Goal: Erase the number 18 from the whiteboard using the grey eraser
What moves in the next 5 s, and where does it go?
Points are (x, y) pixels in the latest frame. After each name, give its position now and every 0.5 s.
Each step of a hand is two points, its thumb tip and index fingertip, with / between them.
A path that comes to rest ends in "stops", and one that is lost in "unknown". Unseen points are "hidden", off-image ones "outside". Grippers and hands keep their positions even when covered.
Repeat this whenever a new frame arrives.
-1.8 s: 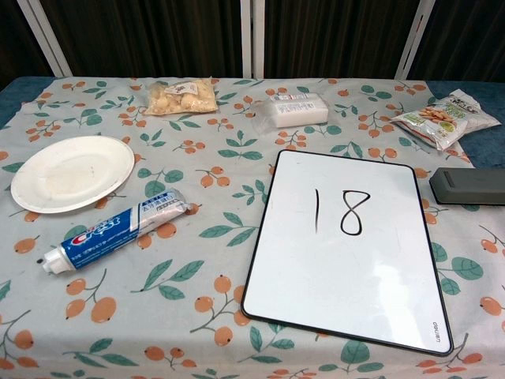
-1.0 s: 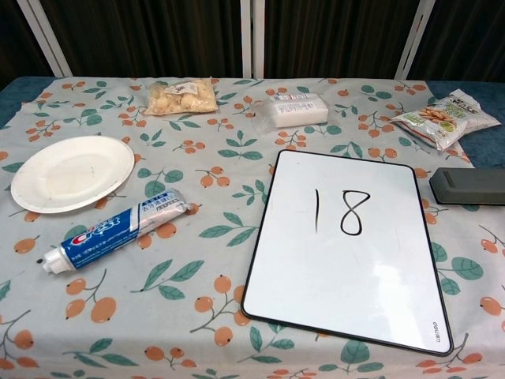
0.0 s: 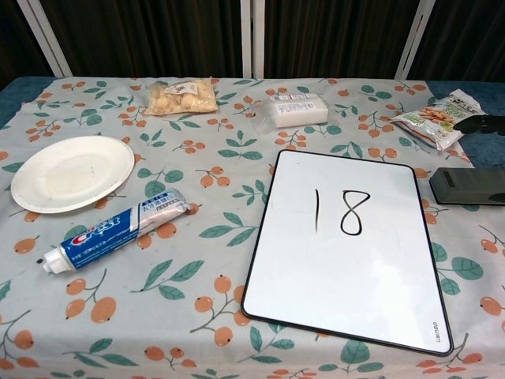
grey eraser: (473, 186) (473, 186) (473, 186) (473, 186) (474, 186) (474, 184) (473, 181) (456, 145) (381, 152) (342, 196) (329, 223)
five-fingered robot hand: (489, 198)/(454, 127) (481, 200)/(451, 144) (474, 202)/(448, 160) (473, 201)/(449, 168) (470, 197)/(451, 170) (469, 193)/(452, 168) (466, 190)/(451, 164) (451, 154)/(434, 125) (380, 166)/(356, 137) (341, 213)/(314, 183) (328, 240)/(301, 210)

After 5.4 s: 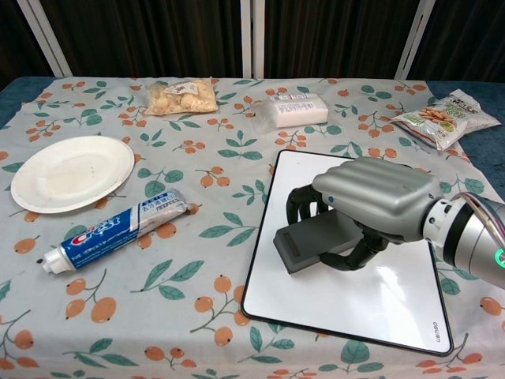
grey eraser: (321, 239) (322, 237) (331, 207) (339, 179) (349, 189) (359, 226) (360, 232) (345, 209) (343, 211) (356, 240) (351, 235)
five-fingered robot hand: (321, 257)/(294, 226) (322, 256)/(295, 224) (331, 224)/(309, 193) (338, 194)/(320, 164) (346, 206)/(327, 175) (357, 246)/(332, 210) (359, 252)/(332, 216) (343, 227)/(321, 193) (340, 229)/(319, 195) (353, 261)/(327, 225) (349, 256)/(323, 220)

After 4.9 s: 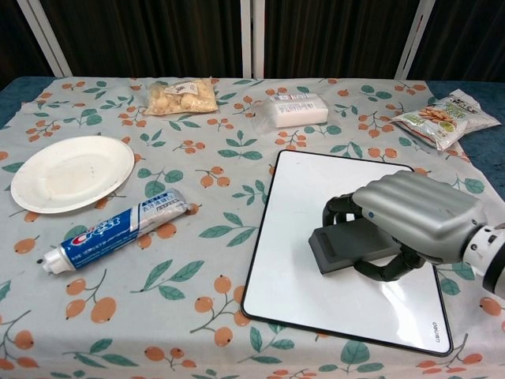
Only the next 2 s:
grey eraser: (357, 244) (333, 211) (366, 166) (456, 206) (481, 223)
five-fingered robot hand: (355, 265)/(328, 229) (331, 229)/(310, 195) (360, 182)/(345, 150) (451, 226)/(428, 189) (479, 242)/(452, 205)

